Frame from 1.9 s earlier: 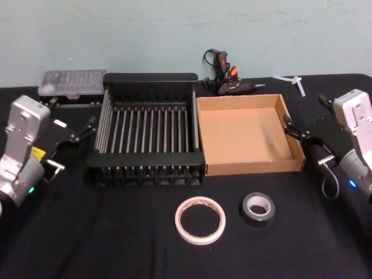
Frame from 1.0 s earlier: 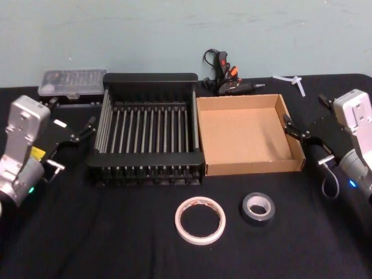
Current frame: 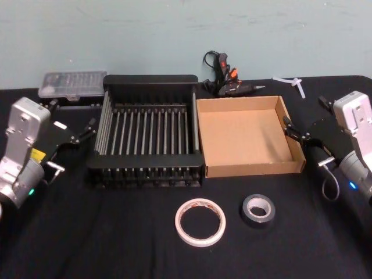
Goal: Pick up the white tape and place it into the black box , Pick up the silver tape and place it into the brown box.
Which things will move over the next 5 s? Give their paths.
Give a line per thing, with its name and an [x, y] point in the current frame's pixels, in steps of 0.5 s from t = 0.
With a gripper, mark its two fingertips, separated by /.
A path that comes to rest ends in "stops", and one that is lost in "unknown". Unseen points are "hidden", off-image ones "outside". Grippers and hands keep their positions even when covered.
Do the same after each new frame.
robot's right gripper: [286, 112]/[319, 95] [286, 115]/[320, 99] [287, 132]/[320, 116] [272, 164]/[304, 146] [264, 188]/[296, 171] [263, 200]/[294, 184] [259, 200]/[290, 184] [257, 198]/[287, 183] [255, 197]/[286, 182] [255, 198]/[285, 183] [260, 195]/[280, 185]

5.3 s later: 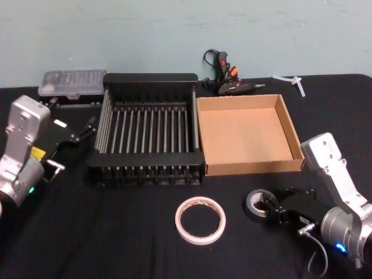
silver tape roll: [261, 206] [261, 203] [261, 195] [260, 162] [259, 130] [251, 122] [245, 123] [245, 128] stops
robot's right gripper: [265, 192]/[276, 187] [269, 191]/[274, 189] [267, 181]/[272, 179] [271, 147]/[276, 144] [269, 112]/[274, 109] [255, 105]/[260, 103] [249, 110]/[253, 108] [247, 110]/[255, 107] [240, 112]/[261, 103] [237, 114]/[265, 102] [238, 116]/[267, 104]

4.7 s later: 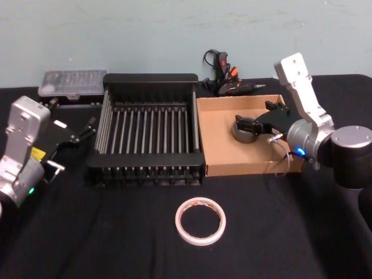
robot's right gripper: [238, 113]/[266, 101] [238, 125]/[267, 112] [235, 158]/[264, 141] [228, 190]/[255, 169] [213, 206]/[240, 183] [205, 209]/[231, 186] [202, 212]/[227, 189] [201, 214]/[226, 191] [201, 215]/[227, 192] [203, 213]/[225, 193] [210, 207]/[219, 198]

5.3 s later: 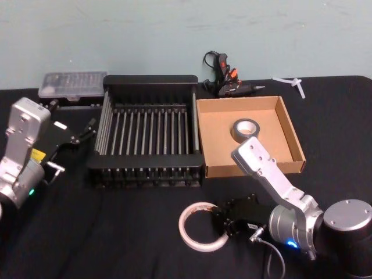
white tape roll: [205, 227] [205, 226] [206, 216] [208, 191] [205, 153] [190, 132] [176, 115] [169, 117] [164, 122] [163, 136] [163, 136]
robot's right gripper: [213, 205]/[217, 201] [214, 204]/[217, 202] [214, 195]/[217, 193] [217, 167]/[220, 164] [216, 131]/[219, 129] [203, 104]/[206, 102] [185, 96]/[188, 94] [173, 100]/[176, 98] [174, 101]/[176, 98] [167, 104]/[180, 94] [161, 106]/[185, 88]

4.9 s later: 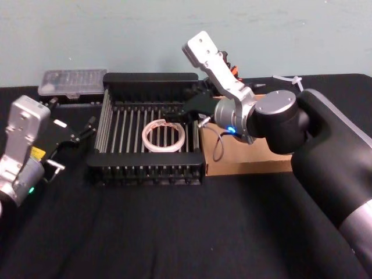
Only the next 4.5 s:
robot's right gripper: [162, 107]/[184, 90] [167, 97]/[194, 78] [200, 91]/[229, 73] [239, 96]/[271, 80] [259, 110]/[292, 95] [263, 119]/[295, 103] stops

